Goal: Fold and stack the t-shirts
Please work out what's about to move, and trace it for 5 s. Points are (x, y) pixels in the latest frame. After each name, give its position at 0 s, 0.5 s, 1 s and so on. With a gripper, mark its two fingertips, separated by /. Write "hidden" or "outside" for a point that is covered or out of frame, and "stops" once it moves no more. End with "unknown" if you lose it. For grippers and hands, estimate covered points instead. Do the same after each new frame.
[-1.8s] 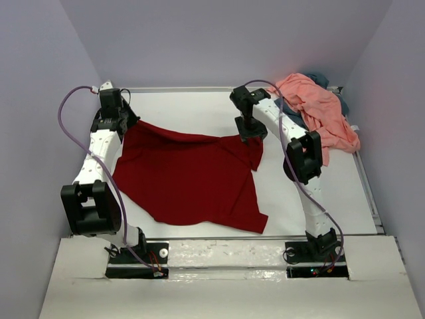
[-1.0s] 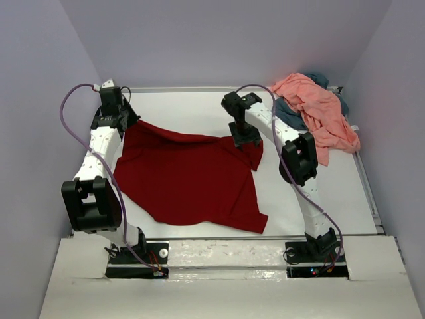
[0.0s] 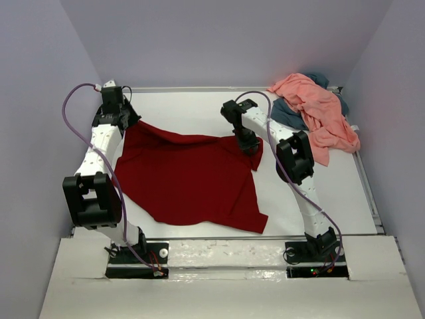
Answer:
red t-shirt: (189, 177) (189, 176) (189, 175) (188, 175) (186, 169) (185, 158) (202, 128) (222, 126) (229, 158) (216, 177) (207, 160)
robot's left gripper: (135, 118)/(135, 118) (135, 117)/(135, 117) (134, 109)/(134, 109) (121, 111)/(121, 111) (97, 115)/(97, 115) (111, 96)/(111, 96) (123, 83)/(123, 83) (129, 106)/(129, 106) (97, 112)/(97, 112) (97, 100)/(97, 100) (101, 95)/(101, 95)
robot's right gripper: (253, 154)/(255, 153) (252, 149)/(252, 149) (224, 144)/(224, 144) (252, 134)/(252, 134) (273, 106)/(273, 106) (268, 65)/(268, 65) (271, 43)/(271, 43) (289, 61)/(289, 61) (342, 79)/(342, 79) (351, 56)/(351, 56) (292, 42)/(292, 42)

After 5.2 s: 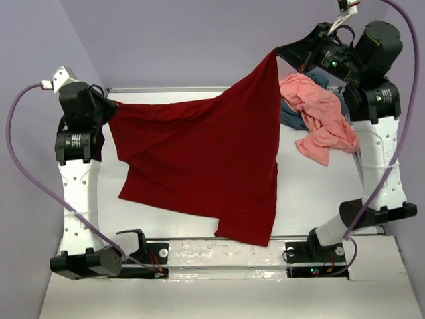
red t-shirt: (203, 153) (201, 142) (229, 160) (213, 181) (202, 183) (198, 182) (187, 166) (185, 161) (184, 160) stops
robot's left gripper: (110, 100)/(110, 100) (115, 101)/(115, 101) (100, 122)/(100, 122) (79, 115)/(79, 115) (119, 125)/(119, 125) (132, 120)/(132, 120) (131, 95)/(131, 95) (129, 98)/(129, 98) (129, 101)/(129, 101) (123, 98)/(123, 98) (124, 98)/(124, 98)
robot's right gripper: (277, 45)/(277, 45) (263, 48)/(263, 48) (326, 96)/(326, 96) (335, 69)/(335, 69) (270, 74)/(270, 74) (249, 97)/(249, 97) (247, 91)/(247, 91) (255, 87)/(255, 87) (254, 94)/(254, 94) (251, 97)/(251, 97) (250, 95)/(250, 95)

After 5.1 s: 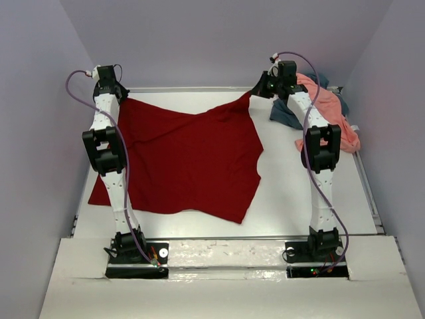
robot's left gripper: (124, 97)/(124, 97) (124, 94)/(124, 94) (126, 94)/(126, 94) (129, 99)/(129, 99) (122, 100)/(122, 100) (118, 98)/(118, 98) (119, 102)/(119, 102) (116, 100)/(116, 100) (115, 101)/(115, 101) (114, 102)/(114, 102) (115, 105)/(115, 105)
robot's right gripper: (250, 93)/(250, 93) (250, 92)/(250, 92) (247, 95)/(247, 95) (240, 96)/(240, 96) (241, 100)/(241, 100) (241, 105)/(241, 105) (241, 114)/(241, 114) (243, 116)/(243, 116) (244, 122)/(244, 122) (242, 128)/(242, 128) (242, 131)/(242, 131)

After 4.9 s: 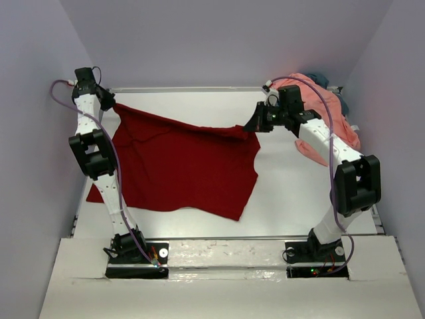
robot's left gripper: (114, 104)/(114, 104) (115, 109)/(115, 109) (113, 111)/(113, 111) (111, 113)/(111, 113) (112, 118)/(112, 118) (112, 124)/(112, 124) (109, 123)/(109, 123) (111, 129)/(111, 129) (111, 129)/(111, 129) (111, 134)/(111, 134) (112, 138)/(112, 138)
robot's right gripper: (242, 129)/(242, 129) (241, 137)/(241, 137) (243, 142)/(243, 142) (245, 149)/(245, 149) (239, 160)/(239, 160) (232, 155)/(244, 156) (236, 149)/(251, 152) (242, 140)/(257, 144) (245, 144)/(256, 146) (248, 140)/(254, 141) (255, 130)/(257, 131)

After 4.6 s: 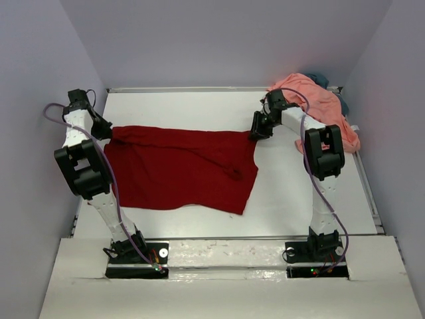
red t-shirt: (176, 169) (180, 165) (184, 161) stops
robot's right gripper: (249, 138)/(254, 140) (255, 128)/(257, 129) (260, 121)/(261, 122) (259, 120)/(269, 125) (254, 122)/(264, 127) (250, 124)/(258, 128) (249, 125)/(257, 129) (248, 125)/(255, 129) (246, 127)/(253, 131) (251, 129)/(251, 129) (253, 126)/(253, 126)

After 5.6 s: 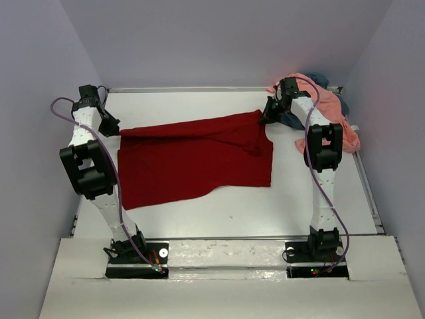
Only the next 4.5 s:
robot's left gripper: (118, 133)/(118, 133) (118, 133)/(118, 133) (118, 133)/(118, 133) (117, 132)/(117, 132) (116, 133)/(116, 133) (113, 137)/(122, 129) (116, 130)/(124, 122) (121, 131)/(128, 123) (123, 131)/(130, 124) (127, 129)/(128, 127)

